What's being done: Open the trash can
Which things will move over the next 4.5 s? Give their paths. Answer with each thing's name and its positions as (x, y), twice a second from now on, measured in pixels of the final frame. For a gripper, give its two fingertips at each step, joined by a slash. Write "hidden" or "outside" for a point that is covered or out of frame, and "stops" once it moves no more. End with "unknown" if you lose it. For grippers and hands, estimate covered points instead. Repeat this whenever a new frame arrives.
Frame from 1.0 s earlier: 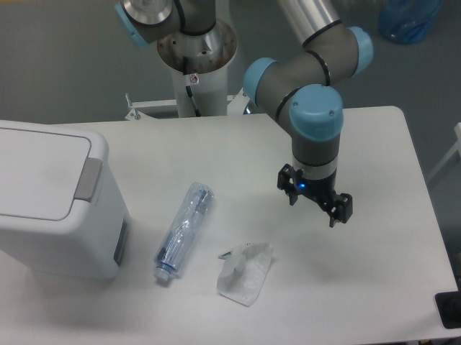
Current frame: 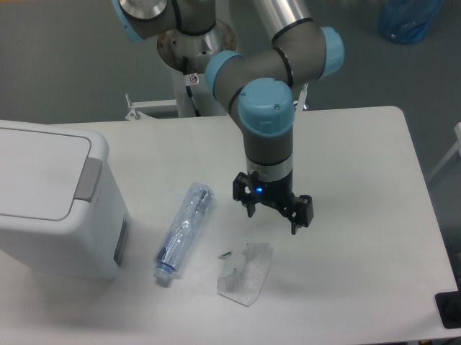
gripper: (294, 230)/(254, 213) (269, 237)/(223, 229) (206, 240)/(152, 233) (179, 214)/(123, 205) (160, 187)/(104, 179) (156, 197)/(101, 190) (151, 194)/(96, 187) (148, 191)/(94, 185) (148, 190)/(94, 185) (200, 190)/(145, 189)

